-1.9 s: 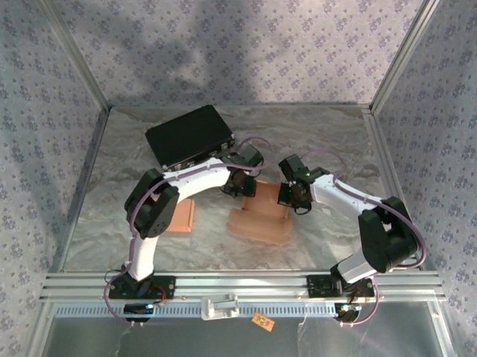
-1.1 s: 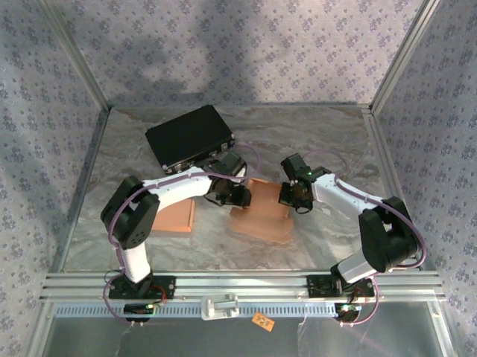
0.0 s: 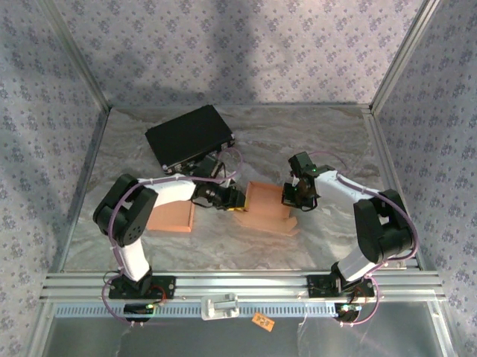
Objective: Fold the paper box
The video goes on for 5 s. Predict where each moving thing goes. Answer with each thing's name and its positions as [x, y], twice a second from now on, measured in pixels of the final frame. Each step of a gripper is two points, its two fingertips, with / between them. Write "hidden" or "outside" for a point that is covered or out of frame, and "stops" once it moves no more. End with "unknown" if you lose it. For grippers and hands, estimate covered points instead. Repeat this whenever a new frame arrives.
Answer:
salmon cardboard box with hinged lid: [267, 209] [265, 210] [264, 215] [262, 220] [264, 220] [266, 219] [266, 218] [266, 218] [263, 219] [261, 221] [258, 220]
robot's left gripper: [243, 208]/[247, 207] [244, 209]/[246, 208] [243, 210]/[243, 210] [239, 209]/[244, 209] [241, 196]/[248, 195] [246, 198]/[249, 197] [246, 197]/[247, 197] [244, 198]/[244, 198] [241, 199]/[241, 199] [238, 199]/[244, 199] [238, 199]/[239, 199]

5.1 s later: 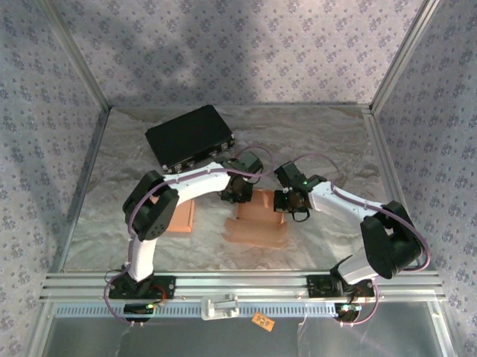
robot's left gripper: [238, 199]/[239, 199] [232, 197]/[242, 198] [234, 200]/[247, 201] [231, 206]/[240, 207] [236, 213]/[240, 213] [234, 214]/[235, 214] [229, 210]/[240, 212] [228, 201]/[241, 202] [232, 180]/[245, 180] [232, 193]/[241, 195] [239, 192]/[242, 193]

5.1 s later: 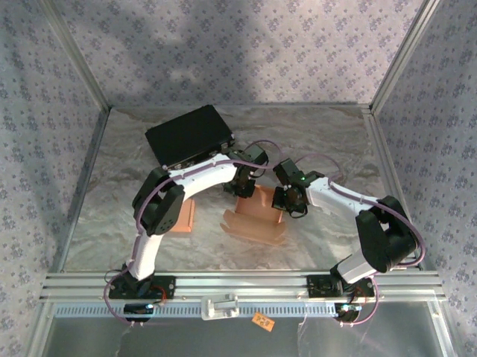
salmon cardboard box with hinged lid: [256, 216] [255, 216] [255, 215] [259, 209] [270, 193] [270, 194] [275, 194] [275, 194] [273, 188] [271, 183] [271, 178]
robot's left gripper: [239, 193]/[241, 194] [239, 193]/[240, 194] [235, 191]/[247, 195] [236, 167]/[250, 168] [212, 183]/[219, 180] [242, 188]/[249, 186] [247, 184]/[253, 182] [247, 184]/[254, 181] [229, 169]/[239, 165] [214, 174]/[224, 170] [219, 183]/[230, 181]
robot's right gripper: [281, 206]/[281, 207] [281, 207]/[281, 207] [281, 207]/[282, 208] [285, 212]/[286, 212] [286, 214]/[286, 216] [284, 200]/[288, 212] [269, 163]/[281, 169] [257, 178]/[266, 181] [278, 173]/[278, 173] [279, 159]/[279, 159] [278, 150]/[278, 156]

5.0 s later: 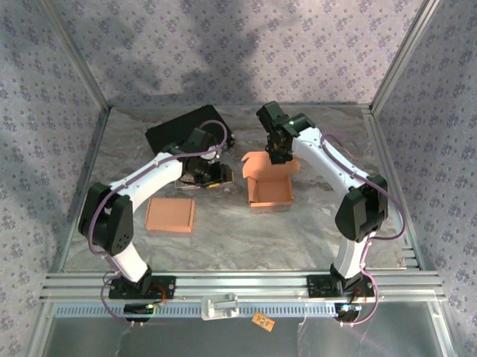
salmon cardboard box with hinged lid: [271, 178] [270, 178] [274, 184] [275, 184] [273, 184] [272, 184] [270, 185] [268, 188] [267, 190] stops
robot's left gripper: [219, 183]/[230, 181] [232, 189]/[245, 187] [239, 195]/[251, 194] [241, 192]/[253, 191] [235, 176]/[245, 179] [243, 181]/[251, 185] [244, 177]/[251, 180] [231, 178]/[240, 181] [236, 184]/[244, 187] [241, 189]/[245, 191] [241, 191]/[242, 192]
robot's right gripper: [278, 150]/[278, 156] [295, 148]/[301, 157] [302, 175]/[310, 181] [302, 178]/[308, 183] [295, 181]/[304, 182] [284, 171]/[288, 169] [285, 170]/[285, 170] [283, 173]/[283, 172] [279, 174]/[279, 174] stops

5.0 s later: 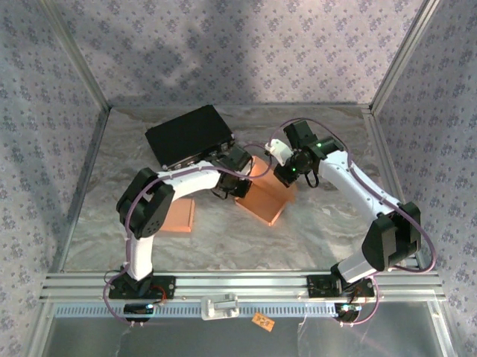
salmon cardboard box with hinged lid: [265, 191] [264, 190] [263, 191] [262, 192] [259, 196] [258, 194] [258, 193] [258, 192] [258, 192] [257, 190] [258, 180]
robot's left gripper: [241, 191]/[242, 192] [237, 193]/[237, 194] [234, 193]/[238, 194] [227, 194]/[238, 198] [220, 187]/[231, 189] [207, 188]/[219, 188] [223, 176]/[234, 178] [229, 176]/[239, 179] [232, 178]/[237, 180] [235, 179]/[236, 179] [235, 170]/[235, 170]
robot's right gripper: [278, 175]/[278, 175] [277, 173]/[278, 173] [278, 173]/[278, 173] [276, 175]/[276, 175] [270, 177]/[270, 177] [264, 177]/[264, 174] [266, 178]/[274, 163] [289, 174]/[303, 164] [285, 185]/[294, 179] [285, 185]/[286, 184] [283, 175]/[283, 175]

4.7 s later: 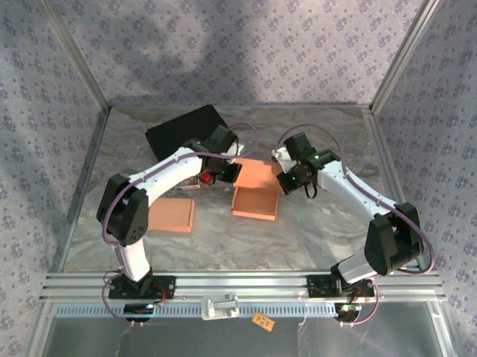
salmon cardboard box with hinged lid: [256, 188] [259, 175] [261, 166] [263, 159] [263, 158] [265, 159] [266, 160] [267, 161] [268, 162] [271, 167] [272, 173]
robot's left gripper: [234, 178]/[234, 178] [238, 164]/[239, 164] [244, 151]/[244, 151] [246, 150]/[246, 150] [247, 153]/[247, 153] [248, 154]/[248, 154] [249, 155]/[249, 155] [250, 156]/[250, 156] [250, 156]/[250, 156] [234, 179]/[244, 180] [232, 173]/[243, 171]
robot's right gripper: [284, 183]/[284, 183] [283, 169]/[283, 169] [284, 158]/[284, 158] [283, 156]/[283, 156] [282, 161]/[285, 161] [275, 169]/[291, 175] [277, 138]/[282, 155] [273, 142]/[272, 155] [271, 150]/[271, 153] [275, 172]/[275, 172] [276, 178]/[276, 179]

